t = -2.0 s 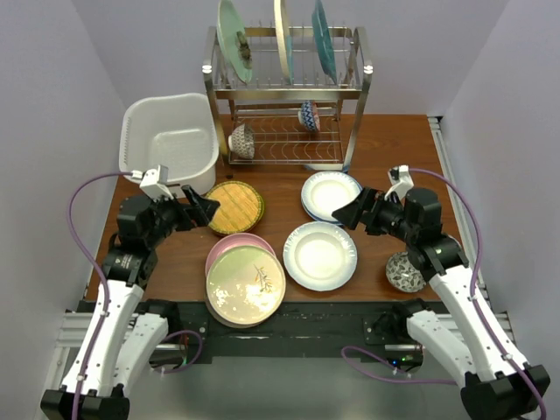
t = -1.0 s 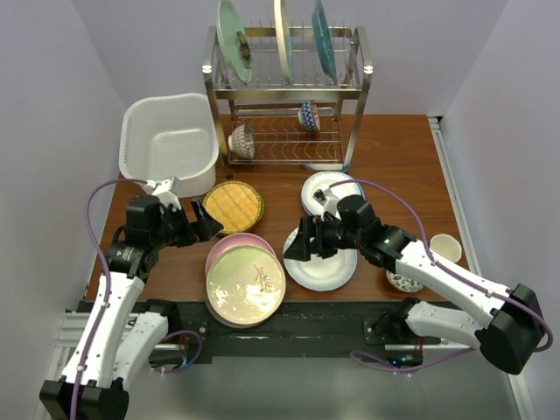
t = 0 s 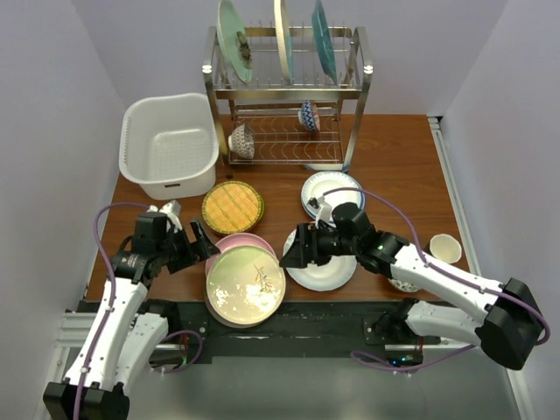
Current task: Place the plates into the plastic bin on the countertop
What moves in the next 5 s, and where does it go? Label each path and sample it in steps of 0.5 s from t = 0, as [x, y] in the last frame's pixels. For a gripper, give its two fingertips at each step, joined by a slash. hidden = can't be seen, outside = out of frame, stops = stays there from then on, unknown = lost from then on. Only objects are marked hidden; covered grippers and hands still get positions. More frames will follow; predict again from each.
pink plate: [241, 267] [241, 267] [241, 267] [241, 267] [241, 267] [241, 267] [240, 267] [240, 269] [239, 271] [239, 275] [236, 280]
robot's left gripper: [195, 261]/[219, 251] [199, 270]/[219, 260] [200, 273]/[219, 264] [202, 271]/[219, 263] [205, 267]/[222, 259] [211, 264]/[228, 258] [213, 265]/[230, 258] [215, 271]/[226, 267] [223, 268]/[232, 265] [232, 272]/[240, 270] [234, 274]/[237, 274]
robot's right gripper: [280, 264]/[295, 261] [270, 281]/[284, 277] [279, 287]/[291, 284] [281, 292]/[293, 290] [281, 294]/[292, 293] [280, 295]/[288, 294] [278, 295]/[282, 295] stops

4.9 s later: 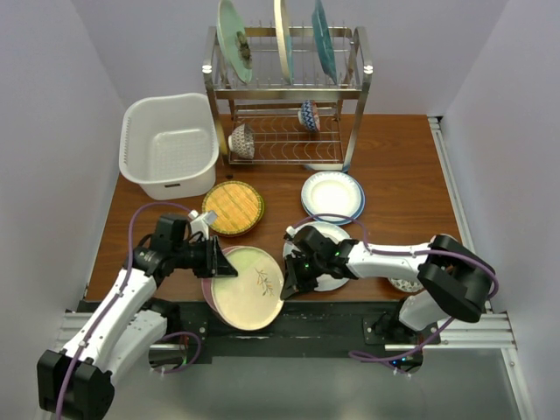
cream and green plate with twig pattern: [248, 288] [247, 288] [246, 288] [246, 283] [246, 275] [246, 259] [245, 244] [240, 227] [227, 208] [212, 189] [197, 171]
robot's left gripper: [234, 274]/[237, 273] [233, 274]/[236, 273] [231, 274]/[234, 273] [232, 270]/[234, 270] [232, 263]/[235, 262] [231, 248]/[234, 248] [231, 234]/[234, 233] [225, 218]/[229, 217] [211, 196]/[214, 195] [195, 180]/[199, 179] [180, 163]/[184, 161]
robot's right gripper: [282, 297]/[284, 297] [282, 295]/[285, 295] [274, 292]/[289, 288] [276, 293]/[291, 289] [277, 292]/[292, 288] [278, 292]/[293, 289] [277, 291]/[292, 287] [278, 291]/[293, 287] [279, 291]/[294, 287] [279, 290]/[297, 285] [282, 291]/[301, 285]

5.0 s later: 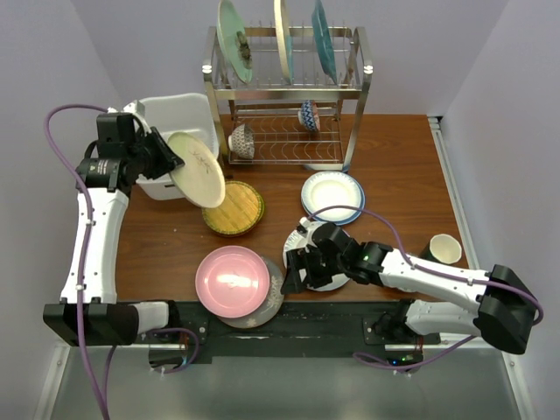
cream and green plate with twig pattern: [196, 170] [181, 158] [173, 146] [172, 144] [175, 134] [178, 141] [180, 147] [180, 151] [181, 157] [181, 160] [180, 163]
robot's left gripper: [179, 163]/[183, 161] [164, 154]/[168, 151] [156, 144]/[159, 141] [156, 143]/[159, 140] [160, 134]/[162, 131] [169, 134]/[171, 131] [168, 144]/[171, 142] [160, 153]/[171, 145] [156, 167]/[170, 159] [151, 164]/[169, 155] [147, 144]/[168, 133]
robot's right gripper: [282, 291]/[301, 285] [291, 286]/[313, 278] [292, 286]/[315, 278] [293, 286]/[316, 278] [292, 288]/[316, 280] [287, 287]/[310, 279] stops

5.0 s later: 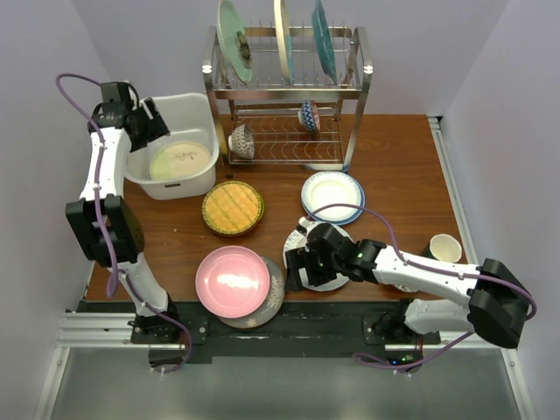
robot's left gripper: [147, 144]/[168, 133] [151, 157]/[175, 145] [168, 212]/[190, 199] [179, 242]/[199, 230] [184, 257]/[204, 245] [185, 262]/[203, 252] [194, 267]/[211, 260] [199, 269]/[215, 263] [189, 257]/[208, 251] [189, 268]/[208, 261] [198, 274]/[212, 269]
robot's right gripper: [285, 288]/[308, 280] [286, 289]/[308, 281] [287, 287]/[308, 281] [278, 290]/[298, 285] [268, 287]/[281, 285] [264, 290]/[274, 289] [261, 292]/[270, 291] [255, 291]/[264, 290] stops

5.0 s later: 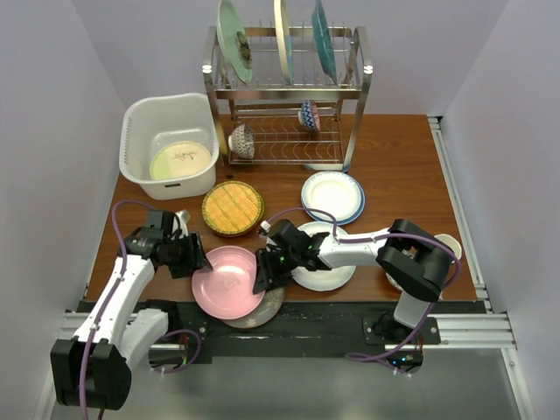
pink plate: [228, 282] [232, 277] [231, 279] [229, 274] [225, 267] [224, 263] [223, 247] [225, 216] [221, 197] [199, 182] [191, 169]
robot's left gripper: [198, 273]/[213, 268] [206, 261]/[217, 257] [210, 268]/[218, 266] [210, 264]/[214, 263] [202, 258]/[206, 257] [200, 257]/[204, 255] [199, 237]/[203, 236] [201, 206]/[204, 205] [197, 188]/[201, 187] [173, 177]/[177, 175] [164, 167]/[168, 165]
robot's right gripper: [253, 292]/[262, 291] [255, 295]/[264, 294] [255, 295]/[264, 294] [250, 290]/[261, 289] [245, 287]/[260, 284] [248, 270]/[263, 264] [261, 272]/[275, 266] [269, 281]/[284, 276] [271, 283]/[286, 278] stops

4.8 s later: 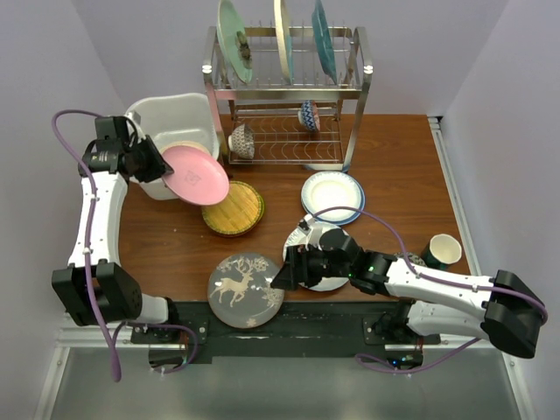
pink plate: [194, 175] [185, 158] [178, 142] [176, 135] [178, 139] [179, 147] [181, 157] [179, 163] stops
robot's left gripper: [168, 171]/[172, 169] [160, 157]/[164, 154] [153, 139]/[156, 137] [150, 136]/[153, 134] [154, 140]/[157, 138] [156, 148]/[160, 145] [156, 158]/[169, 149] [145, 151]/[162, 142] [143, 155]/[167, 143] [169, 203]/[192, 193] [182, 242]/[205, 232]
robot's right gripper: [271, 285]/[287, 280] [272, 286]/[288, 281] [272, 288]/[289, 283] [274, 290]/[291, 285] [273, 291]/[291, 286] [273, 291]/[291, 286] [273, 291]/[291, 286] [273, 291]/[291, 286] [272, 292]/[289, 287] [271, 290]/[287, 286] [272, 296]/[287, 295]

